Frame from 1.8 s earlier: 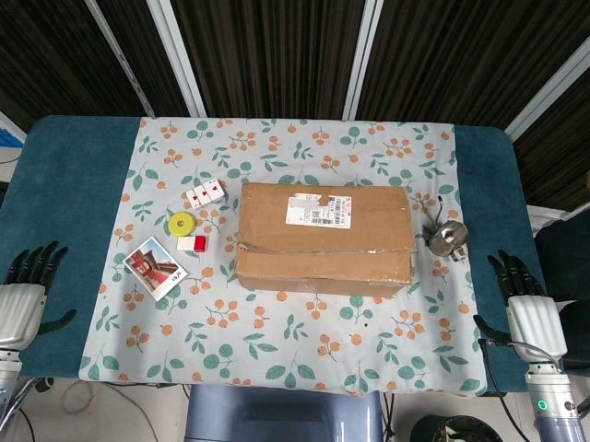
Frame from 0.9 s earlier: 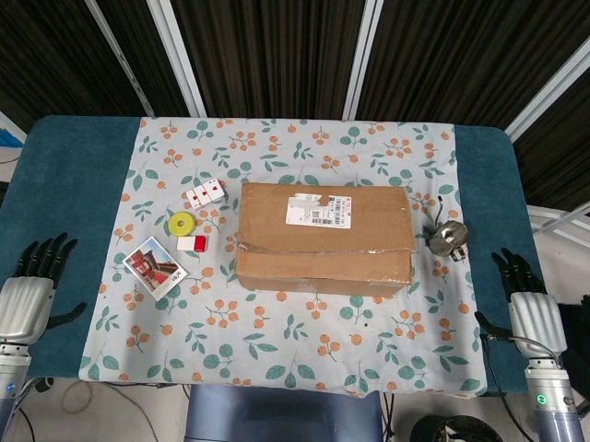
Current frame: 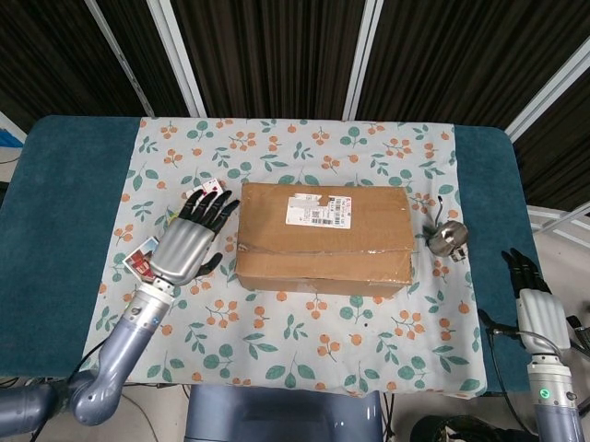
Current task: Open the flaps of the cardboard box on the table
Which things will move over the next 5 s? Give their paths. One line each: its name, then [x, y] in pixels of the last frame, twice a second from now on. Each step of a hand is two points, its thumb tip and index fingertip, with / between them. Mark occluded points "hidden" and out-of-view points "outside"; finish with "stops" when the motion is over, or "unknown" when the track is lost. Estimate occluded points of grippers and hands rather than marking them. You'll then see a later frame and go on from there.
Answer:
brown cardboard box: [324, 239] [325, 239] [325, 239] [325, 221] [325, 212] [324, 239] stops
left robot hand: [220, 255]/[239, 201] [257, 252]/[279, 202] [275, 227]/[306, 171] [274, 186]/[302, 126] [270, 156]/[294, 94] [228, 180]/[245, 123] [123, 252]/[124, 191] [77, 288]/[66, 226] stops
right robot hand: [479, 309]/[502, 251] [480, 308]/[505, 251] [482, 308]/[509, 250] [485, 307]/[514, 251] [488, 307]/[517, 252] [485, 306]/[512, 250] [466, 275]/[478, 221] [421, 222]/[410, 183] [380, 200]/[362, 177] [372, 201]/[357, 189] [369, 203]/[357, 194]

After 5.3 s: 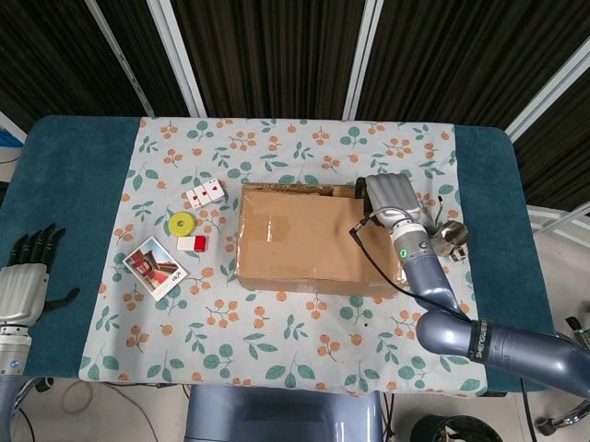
brown cardboard box: [324, 239] [325, 239] [326, 239] [326, 240] [325, 243] [324, 258] [324, 261] [324, 256] stops
left robot hand: [78, 289]/[65, 229] [79, 289]/[65, 228] [77, 287]/[63, 227] [74, 284]/[59, 224] [73, 283]/[56, 223] [73, 283]/[56, 223] [73, 283]/[58, 223] [85, 277]/[77, 217] [141, 253]/[153, 204] [224, 230]/[256, 199] [306, 243]/[334, 229]
right robot hand: [367, 203]/[357, 197] [356, 201]/[345, 196] [341, 206]/[330, 199] [333, 211]/[321, 210] [322, 234]/[308, 241] [316, 246]/[302, 258] [339, 241]/[326, 238] [429, 247]/[431, 207] [487, 260]/[503, 206] [499, 269]/[521, 221] [498, 269]/[522, 222]

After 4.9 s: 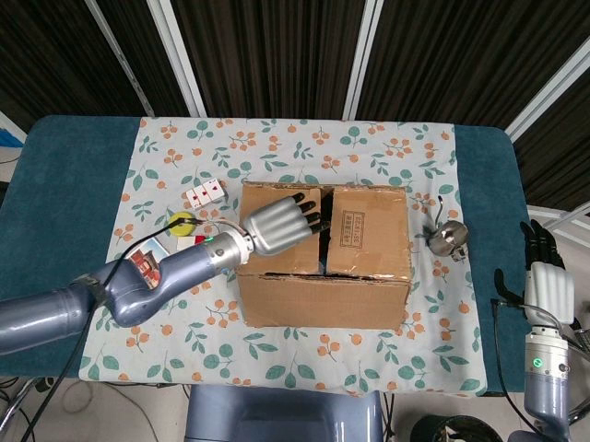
brown cardboard box: [324, 256] [324, 256] [322, 256] [319, 256] [316, 254] [312, 251] [307, 249] [307, 249] [303, 249] [289, 248] [295, 250]
cola bottle with blue label: [315, 271] [315, 271] [313, 271] [309, 273] [308, 272] [304, 269] [301, 263] stops
left robot hand: [302, 239]/[330, 225] [322, 256]/[350, 245] [319, 255]/[343, 247] [315, 252]/[338, 242] [299, 249]/[325, 234] [272, 248]/[299, 229] [252, 244]/[277, 223] [254, 244]/[280, 224] [231, 243]/[257, 221] [163, 243]/[189, 219] [116, 250]/[141, 224]

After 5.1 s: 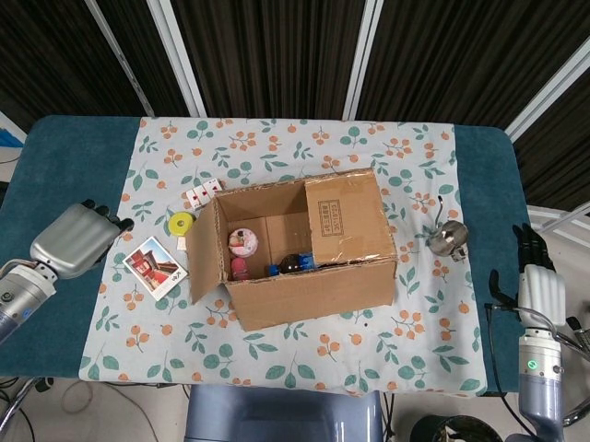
brown cardboard box: [296, 250] [296, 250] [296, 250] [296, 250] [296, 250] [296, 250] [296, 250] [296, 249] [296, 244] [298, 236] [298, 234]
cola bottle with blue label: [301, 263] [301, 263] [301, 263] [301, 263] [301, 263] [301, 263] [301, 263] [301, 262] [304, 256] [310, 249] [310, 249]
left robot hand: [107, 251]/[132, 225] [68, 267]/[63, 212] [63, 280]/[53, 227] [62, 277]/[50, 225] [62, 276]/[49, 224] [64, 278]/[51, 225] stops
right robot hand: [493, 270]/[513, 226] [473, 258]/[480, 209] [392, 229]/[362, 189] [293, 247]/[268, 229] [287, 255]/[266, 235] [307, 243]/[292, 221] [316, 239]/[301, 217] [321, 234]/[305, 211] [332, 218]/[315, 194] [348, 204]/[330, 182] [362, 195]/[344, 174]

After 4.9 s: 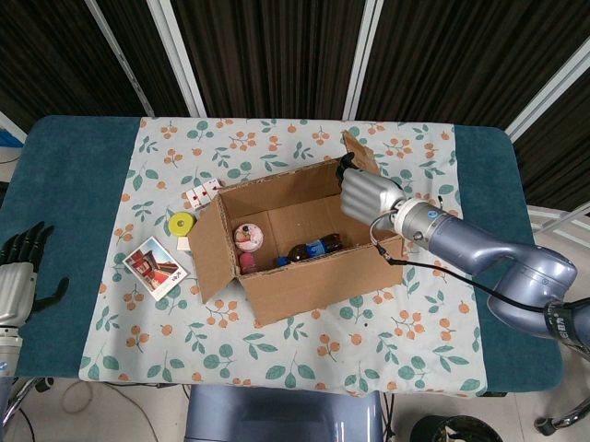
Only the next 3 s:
brown cardboard box: [298, 235] [300, 230] [309, 221] [313, 220] [322, 218] [324, 225] [320, 226]
cola bottle with blue label: [310, 250] [310, 242] [312, 221] [306, 205] [306, 205] [310, 214] [316, 232]
round pink and white container: [248, 238] [249, 236] [257, 229] stops
small pink bottle: [248, 264] [249, 262] [257, 256] stops
left robot hand: [66, 278]/[53, 226] [67, 279]/[54, 226] [67, 280]/[56, 228] [68, 280]/[56, 228] [69, 281]/[57, 228] [70, 284]/[59, 230] [75, 297]/[66, 238]
right robot hand: [358, 198]/[339, 177] [380, 184]/[363, 163] [405, 171]/[388, 154] [419, 175]/[400, 160] [450, 173]/[433, 158] [472, 186]/[453, 161] [478, 239]/[454, 178]

